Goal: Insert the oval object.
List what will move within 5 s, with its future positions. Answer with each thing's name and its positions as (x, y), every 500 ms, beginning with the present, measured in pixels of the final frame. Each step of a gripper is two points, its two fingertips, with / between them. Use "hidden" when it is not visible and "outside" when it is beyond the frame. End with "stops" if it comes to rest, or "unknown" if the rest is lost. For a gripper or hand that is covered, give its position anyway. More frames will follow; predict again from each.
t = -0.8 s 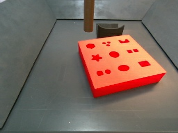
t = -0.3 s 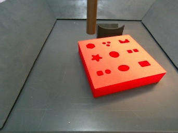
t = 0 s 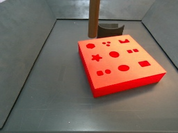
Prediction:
brown oval peg: (94, 9) (107, 0) (114, 0) (125, 0) (131, 0) (138, 5) (145, 11) (146, 22) (138, 32) (131, 41) (130, 44)
gripper: outside outside outside outside outside outside outside (159, 9)/(147, 3) (148, 33)/(140, 26) (140, 36)/(134, 28) (139, 39)/(132, 31)

